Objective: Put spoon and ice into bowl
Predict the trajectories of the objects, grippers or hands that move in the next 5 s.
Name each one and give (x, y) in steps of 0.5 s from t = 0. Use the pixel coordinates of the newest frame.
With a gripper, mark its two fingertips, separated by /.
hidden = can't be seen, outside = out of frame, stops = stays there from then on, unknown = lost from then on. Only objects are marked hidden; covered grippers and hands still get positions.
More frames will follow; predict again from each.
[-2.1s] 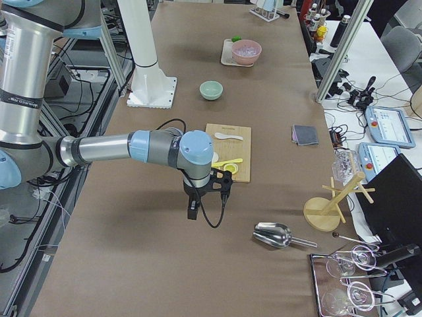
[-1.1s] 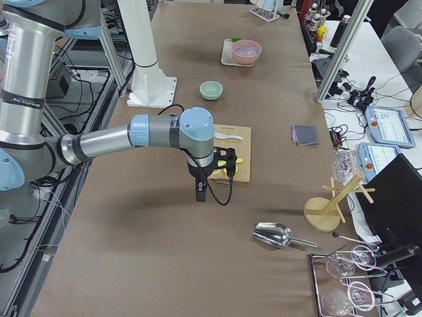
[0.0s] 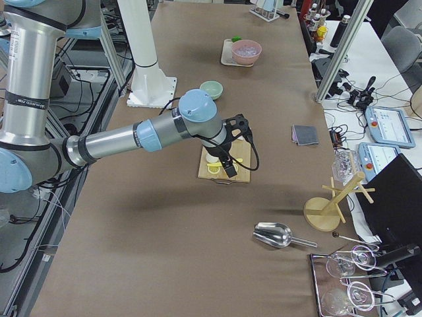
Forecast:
robot's left gripper: outside outside/(243, 4) (247, 17)/(242, 21) (247, 33)/(243, 38) (246, 43)/(242, 49) (246, 47)/(242, 53) (245, 49)/(241, 54) (243, 51)/(240, 56) (243, 53)/(241, 55) (244, 50)/(242, 52) (242, 59)/(242, 60)
robot's right gripper: (225, 152)/(234, 173) (231, 134)/(238, 154) (234, 119)/(238, 136) (232, 115)/(234, 130) (231, 114)/(232, 128) stops

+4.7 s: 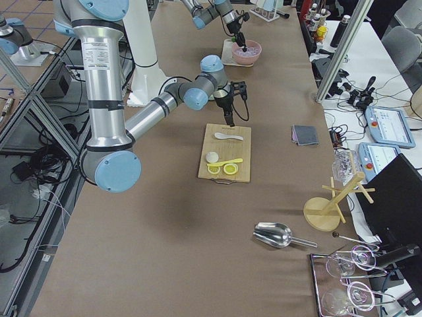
robot's left gripper: (245, 51)/(245, 52) (233, 67)/(233, 67) (215, 80)/(215, 81) (214, 82)/(212, 83) (216, 76)/(214, 76) (228, 62)/(227, 64) (240, 36)/(239, 42) (247, 8)/(244, 16) outside stops
robot's right gripper: (231, 112)/(233, 126) (231, 111)/(233, 125) (231, 111)/(233, 125) (231, 110)/(233, 124) (231, 111)/(232, 124) (231, 112)/(232, 126) (231, 117)/(232, 130) (232, 120)/(232, 133) (234, 125)/(234, 137) (234, 130)/(233, 142) (233, 134)/(232, 141)

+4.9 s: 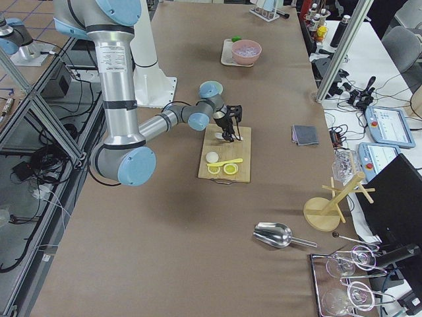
white spoon: (228, 137) (228, 130) (228, 122) (227, 114) (218, 95) (215, 91) (214, 93) stops
robot's right gripper: (233, 133)/(232, 142) (232, 136)/(231, 140) (232, 133)/(232, 135) (232, 113)/(231, 116) (221, 93)/(219, 95) (217, 89)/(215, 91) (222, 82)/(215, 90) (236, 77)/(229, 87) (244, 81)/(239, 92) (249, 106)/(252, 118) (243, 143)/(250, 159)

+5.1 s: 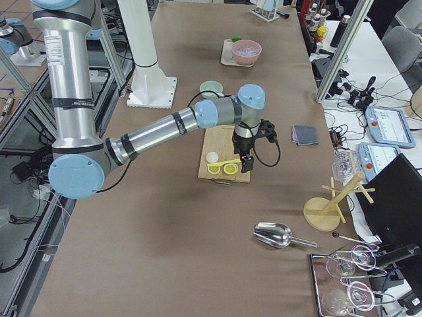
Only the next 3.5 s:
robot's right gripper: (237, 153)/(244, 170) (214, 181)/(218, 203) (209, 186)/(209, 208) stops

